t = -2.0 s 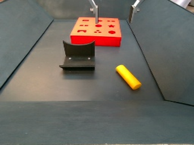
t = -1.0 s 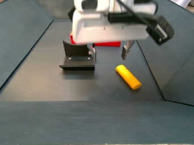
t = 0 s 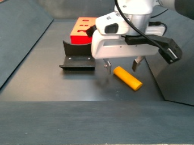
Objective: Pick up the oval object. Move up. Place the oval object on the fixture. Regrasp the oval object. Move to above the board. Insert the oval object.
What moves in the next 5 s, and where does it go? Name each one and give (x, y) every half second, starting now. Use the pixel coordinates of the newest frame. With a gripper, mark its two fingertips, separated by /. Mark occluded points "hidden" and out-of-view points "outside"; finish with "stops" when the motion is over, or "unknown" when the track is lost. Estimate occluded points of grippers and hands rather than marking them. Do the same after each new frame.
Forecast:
yellow oval peg: (128, 78) (128, 78) (127, 79) (127, 79) (128, 79) (131, 72) (133, 62) (135, 48) (125, 33) (116, 18) (103, 13)
gripper: (110, 73)/(132, 70) (112, 78)/(132, 73) (117, 77)/(126, 75) (117, 78)/(125, 75) (118, 79)/(127, 76) (119, 71)/(128, 68) (120, 62)/(130, 59) (123, 47)/(133, 45) (123, 28)/(135, 27) (108, 16)/(120, 16) (96, 13)/(108, 12)

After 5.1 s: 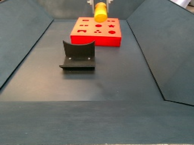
yellow oval peg: (101, 12) (90, 15) (79, 17) (78, 18) (79, 27) (79, 45) (78, 52) stops
gripper: (94, 13)/(106, 12) (85, 14)/(97, 14) (73, 14)/(85, 15) (72, 13)/(84, 13) (73, 23)/(84, 24) (73, 42)/(83, 42) (73, 48)/(83, 48) (66, 43)/(88, 44) (63, 26)/(87, 27) (62, 11)/(87, 11) (63, 4)/(88, 3)

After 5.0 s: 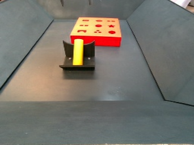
yellow oval peg: (78, 52) (78, 52) (78, 52) (78, 52) (78, 52) (78, 52) (78, 52) (78, 52) (78, 52) (78, 47) (75, 32)
gripper: (63, 4)/(88, 3) (63, 6)/(89, 4) (63, 6)/(89, 4) (63, 5)/(90, 4) (63, 3)/(90, 2) (66, 17)/(92, 15) (68, 36)/(92, 34) (69, 48)/(91, 47) (69, 49)/(90, 48) (73, 45)/(83, 44) (69, 27)/(81, 25)

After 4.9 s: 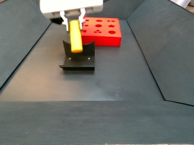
yellow oval peg: (76, 36) (72, 15) hidden hidden hidden hidden hidden hidden (103, 0) (100, 4) (99, 7)
gripper: (70, 31)/(81, 29) (65, 10)/(78, 8) outside outside outside outside outside outside outside (96, 1)/(103, 1) (95, 5)/(102, 5)

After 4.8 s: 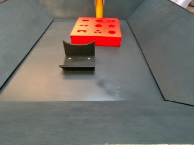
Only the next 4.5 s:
yellow oval peg: (99, 6) (99, 8) (98, 9) (99, 10) (99, 10) (100, 10) (99, 12) (98, 15) (101, 20) (100, 21)
gripper: (95, 4)/(103, 4) (95, 7)/(102, 6) (94, 8)/(101, 7) (94, 8)/(101, 7) (94, 7)/(101, 7) (96, 8)/(103, 8) (96, 8)/(103, 7) (94, 11)/(101, 11) (97, 18)/(104, 18) (97, 18)/(103, 18)

